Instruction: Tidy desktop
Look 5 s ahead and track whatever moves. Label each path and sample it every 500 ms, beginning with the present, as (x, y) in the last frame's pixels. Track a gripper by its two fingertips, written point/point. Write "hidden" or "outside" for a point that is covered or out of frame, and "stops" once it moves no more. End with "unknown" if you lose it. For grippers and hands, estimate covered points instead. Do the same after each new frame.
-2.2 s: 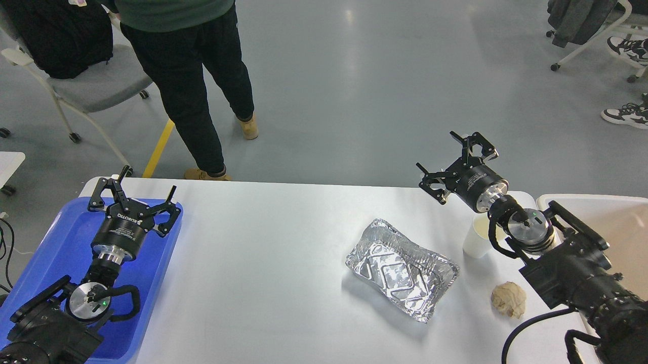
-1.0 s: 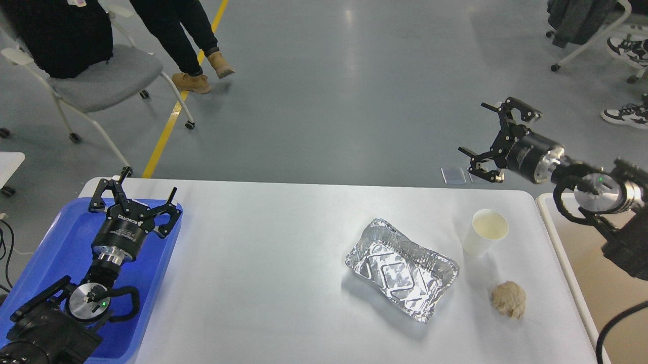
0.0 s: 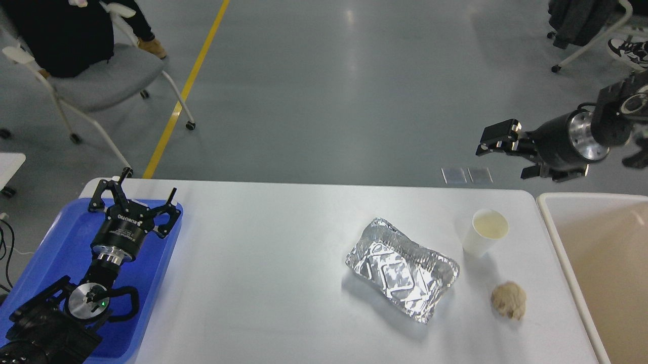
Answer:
white paper cup: (485, 234) (485, 234) (485, 234) (485, 234) (485, 234) (485, 234) (485, 234) (485, 234) (488, 233) (494, 234) (498, 227)
robot's right gripper: (480, 154)/(525, 170) (490, 166)/(546, 162) (477, 177)/(533, 165) (472, 185)/(527, 174) (490, 178)/(540, 165) (498, 183)/(542, 175) (502, 214)/(544, 209) (487, 223)/(528, 221) (492, 229)/(504, 229) (499, 230)/(499, 230) (496, 224)/(496, 224)

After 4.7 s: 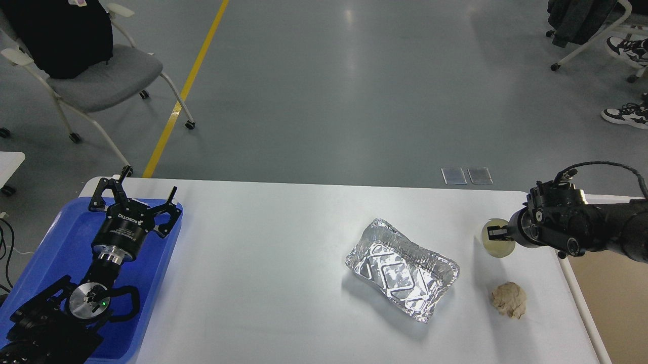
white paper cup: (496, 238) (500, 219) (525, 170) hidden hidden hidden hidden (646, 287) hidden hidden hidden
robot's right gripper: (498, 229)/(498, 229) (499, 212)/(499, 212) (526, 157)/(526, 157) (560, 107)/(560, 107) outside outside outside outside outside outside (601, 116)/(617, 154)

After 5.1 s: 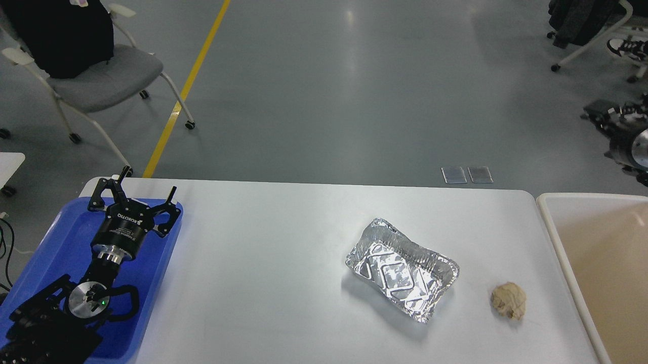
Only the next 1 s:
robot's right gripper: (583, 102)/(605, 137) (504, 99)/(546, 114) (441, 132)/(487, 135)

